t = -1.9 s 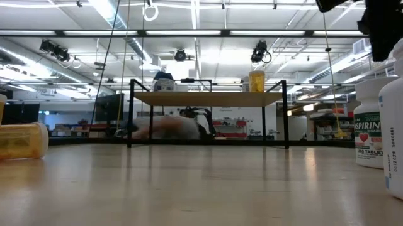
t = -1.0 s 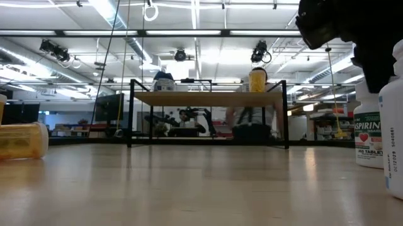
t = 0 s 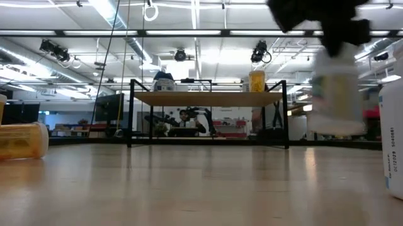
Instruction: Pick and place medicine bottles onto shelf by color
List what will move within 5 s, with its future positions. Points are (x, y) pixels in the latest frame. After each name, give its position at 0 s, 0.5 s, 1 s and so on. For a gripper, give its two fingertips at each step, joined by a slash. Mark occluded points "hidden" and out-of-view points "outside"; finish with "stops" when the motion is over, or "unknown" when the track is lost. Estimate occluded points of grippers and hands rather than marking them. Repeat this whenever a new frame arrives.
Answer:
white aspirin bottle: (337, 91) (232, 44) (221, 62) (226, 76) (224, 79) (222, 82) (221, 85) (224, 85) (227, 79) (224, 73) (220, 66)
robot's left gripper: outside outside outside outside outside outside outside outside outside outside (142, 5)/outside
robot's right gripper: (334, 61)/(342, 77) (236, 23)/(245, 37) (217, 47)/(227, 54) (225, 64)/(234, 68) (224, 67)/(232, 71) (222, 71)/(229, 74) (220, 76)/(227, 80) (225, 76)/(231, 79) (231, 67)/(237, 72) (228, 61)/(234, 67) (226, 48)/(232, 56)

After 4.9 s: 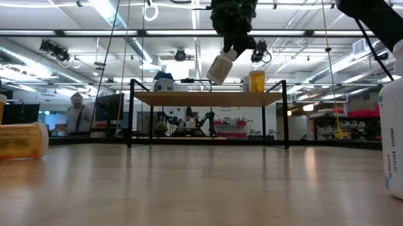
white aspirin bottle: (221, 67) (217, 62) (214, 58) (212, 56) (214, 57) (222, 69) (224, 80) (224, 84) (225, 84) (224, 84) (221, 82)
robot's left gripper: outside (186, 29)/(195, 20) (201, 53)/(210, 47) (203, 55)/(210, 50) (203, 55)/(210, 49) (190, 26)/(196, 17) (188, 1)/outside outside outside outside outside
robot's right gripper: (226, 51)/(232, 60) (226, 45)/(232, 54) (216, 40)/(223, 50) (212, 39)/(219, 49) (209, 39)/(215, 49) (221, 56)/(228, 61) (221, 71)/(228, 76) (219, 73)/(227, 77) (219, 73)/(227, 77) (214, 71)/(223, 75) (214, 60)/(223, 65)

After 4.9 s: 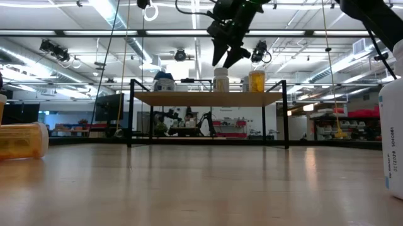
robot's left gripper: outside outside outside (59, 22)/outside (36, 34)/(25, 4) (59, 13)/outside outside (73, 3)/outside (1, 16)/outside (23, 46)/outside (12, 85)/outside
robot's right gripper: (213, 64)/(222, 70) (209, 44)/(218, 52) (192, 11)/(204, 25) outside/(200, 10) outside outside outside outside outside outside outside

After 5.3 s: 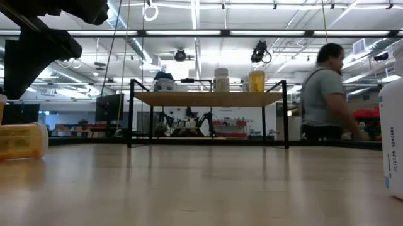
amber pill bottle: (1, 117) (1, 117) (1, 117) (1, 117) (0, 117) (10, 110) (58, 77) (108, 60) (158, 47) (160, 57) (157, 66)
robot's left gripper: (7, 97)/outside (17, 109)/outside (3, 118)/outside outside outside outside (58, 82)/(27, 62) (116, 51)/(104, 36) (156, 48)/(153, 38) (160, 56)/(157, 52) (156, 61)/(153, 58)

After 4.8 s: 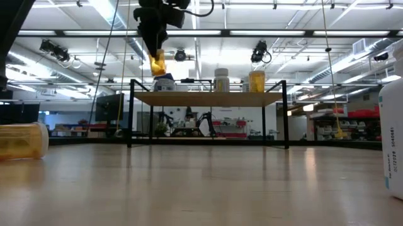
amber pill bottle: (157, 63) (157, 70) (156, 74) (156, 79) stops
robot's left gripper: (157, 60)/(154, 57) (157, 67)/(154, 64) (156, 72)/(154, 70) (157, 76)/(154, 73) (156, 76)/(153, 75) (155, 75)/(153, 74) (155, 61)/(153, 59) (205, 28)/(216, 20) (219, 58)/(226, 53) (223, 62)/(226, 59) (225, 73)/(227, 71)

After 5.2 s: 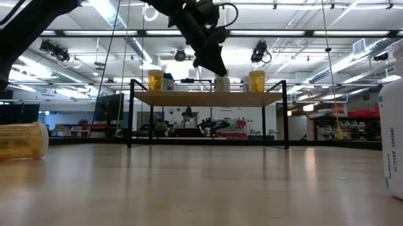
robot's left gripper: (223, 75)/(225, 74) (224, 75)/(226, 74) (225, 80)/(226, 79) (224, 81)/(225, 80) (234, 58)/(235, 57) outside outside outside outside outside outside

